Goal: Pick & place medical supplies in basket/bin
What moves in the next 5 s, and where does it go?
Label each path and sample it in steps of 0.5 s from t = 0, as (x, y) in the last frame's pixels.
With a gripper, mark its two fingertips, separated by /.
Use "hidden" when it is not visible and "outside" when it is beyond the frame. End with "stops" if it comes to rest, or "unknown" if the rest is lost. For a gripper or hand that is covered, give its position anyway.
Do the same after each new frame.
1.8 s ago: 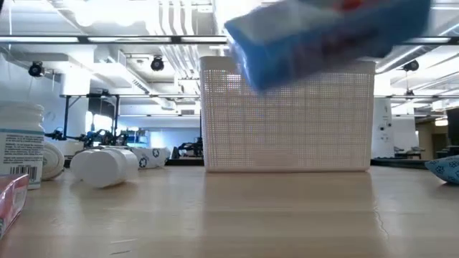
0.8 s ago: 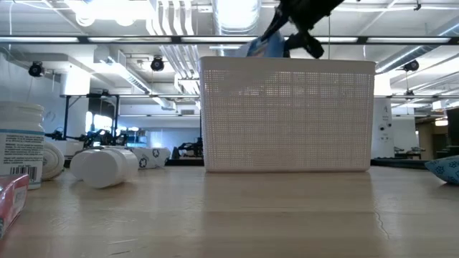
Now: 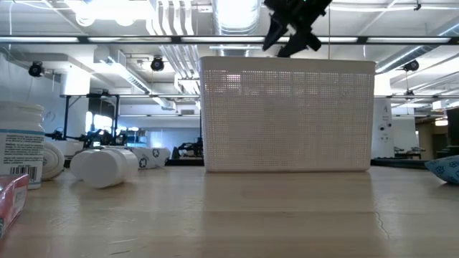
white pouch with blue cross pattern: (136, 158) (136, 158) (136, 158) (136, 158) (137, 158) (141, 158) (156, 159) (172, 160) (179, 162) (184, 161) (184, 161)
plain white pill bottle: (110, 168) (110, 168) (110, 168) (110, 168) (110, 168) (110, 168) (109, 168) (108, 168) (108, 170) (132, 171) (130, 171)
robot's left gripper: outside (192, 4)/outside (136, 68)/(150, 69) (116, 132)/(129, 129) (105, 155)/(118, 151) (108, 162)/(122, 156) (130, 159)/(144, 152) (138, 166)/(155, 156) (185, 157)/(204, 142) (170, 78)/(190, 72) (109, 140)/(129, 141)
robot's right gripper: (264, 50)/(276, 59) (312, 17)/(319, 31) (316, 24)/(320, 44) (293, 25)/(299, 47) (290, 29)/(299, 51) (290, 27)/(299, 50) (295, 7)/(299, 40) (298, 5)/(301, 38) outside/(311, 23) outside/(340, 13) (318, 9)/(340, 59)

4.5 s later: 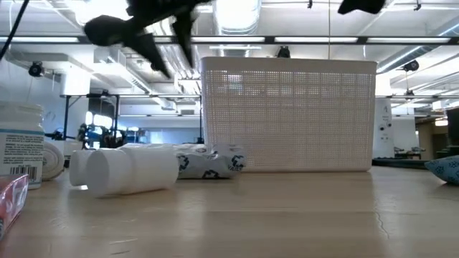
white pouch with blue cross pattern: (184, 161) (184, 161) (197, 161) (210, 162) (213, 155) (207, 136) (237, 142) (268, 147) (288, 162) stops
plain white pill bottle: (132, 171) (130, 171) (114, 170) stops
robot's left gripper: (170, 78)/(190, 72) (109, 140)/(129, 141) (123, 179)/(142, 174) (132, 177)/(151, 172) (132, 179)/(151, 175) (135, 171)/(154, 166) (155, 87)/(172, 81) outside outside (218, 70)/(236, 51) (211, 82)/(230, 61)
robot's right gripper: outside/(340, 13) (318, 9)/(340, 59) (277, 79)/(302, 115) (246, 134)/(274, 163) (228, 138)/(251, 167) (242, 109)/(253, 126) (266, 39)/(266, 40) outside outside (342, 57)/(347, 75) (341, 97)/(347, 125)

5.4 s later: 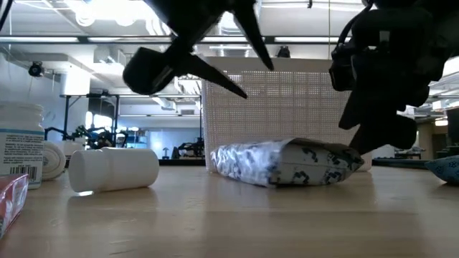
robot's left gripper: (250, 95)/(273, 74) (268, 107)/(293, 87) (302, 71)/(325, 44) (306, 61)/(331, 29) (291, 88)/(324, 52) (287, 102)/(317, 71) (260, 124)/(289, 99) (270, 127)/(297, 102) (269, 105)/(292, 82) (258, 111)/(281, 92) (252, 121)/(275, 103)
robot's right gripper: (342, 132)/(349, 157) (354, 134)/(357, 160) (367, 89)/(364, 128) (361, 59)/(357, 105) (332, 83)/(340, 119) (377, 126)/(388, 163) (419, 102)/(405, 147) (416, 114)/(412, 155) (372, 82)/(381, 126) (351, 99)/(359, 136) (353, 115)/(364, 151)

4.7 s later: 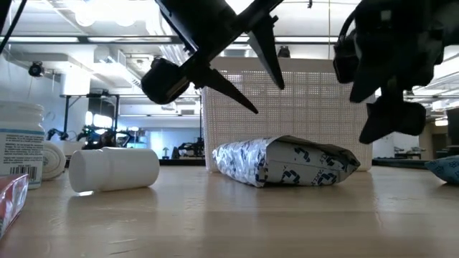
white pouch with blue cross pattern: (286, 161) (286, 161) (286, 162) (285, 163) (279, 161) (268, 155) (254, 142) (242, 163) (242, 163) (242, 163) (258, 163)
plain white pill bottle: (114, 170) (114, 170) (114, 170) (123, 170) (124, 170) (120, 170) (109, 170) (43, 173) stops
robot's left gripper: (259, 109)/(282, 91) (246, 131)/(269, 113) (237, 161)/(261, 144) (241, 154)/(263, 137) (226, 171)/(248, 156) (218, 178)/(240, 165) (213, 182)/(235, 170) (216, 184)/(238, 171) (197, 104)/(217, 91) (194, 135)/(210, 128) (194, 163)/(209, 154)
robot's right gripper: (352, 105)/(362, 142) (345, 134)/(356, 165) (328, 125)/(344, 161) (306, 134)/(324, 164) (286, 143)/(302, 174) (277, 117)/(292, 154) (261, 72)/(276, 118) (270, 84)/(287, 115) (305, 127)/(318, 147) (313, 144)/(326, 161) (314, 152)/(329, 168)

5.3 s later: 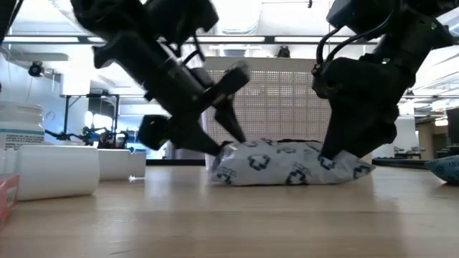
white pouch with blue cross pattern: (290, 163) (291, 166) (308, 166) (324, 167) (320, 160) (316, 152) (313, 146) hidden hidden (280, 73) hidden
robot's left gripper: (230, 155)/(247, 144) (248, 126)/(269, 110) (238, 133)/(259, 118) (263, 173)/(287, 156) (256, 203)/(282, 189) (250, 210)/(275, 198) (260, 202)/(286, 187) (280, 128)/(305, 103) outside outside outside
robot's right gripper: (321, 161)/(334, 170) (323, 146)/(330, 149) (344, 129)/(368, 154) (328, 158)/(355, 185) (304, 136)/(327, 168) (304, 106)/(317, 139) (304, 117)/(308, 128) (294, 75)/(294, 75) outside (277, 24)/(277, 24) (281, 90)/(281, 90)

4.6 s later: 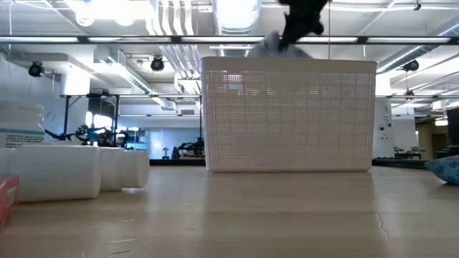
plain white pill bottle: (105, 168) (105, 168) (105, 168) (105, 168) (105, 168) (105, 168) (105, 168) (105, 168) (105, 168) (113, 168) (115, 168)
robot's left gripper: outside outside outside outside outside outside (82, 35)/(61, 10) (126, 101)/(109, 102) (109, 141)/(83, 143) (109, 172)/(87, 179) (119, 179)/(98, 186)
robot's right gripper: (280, 47)/(280, 47) (281, 95)/(282, 95) (289, 85)/(294, 83) (306, 58)/(312, 57) outside/(348, 13) outside outside/(351, 2) outside outside outside outside

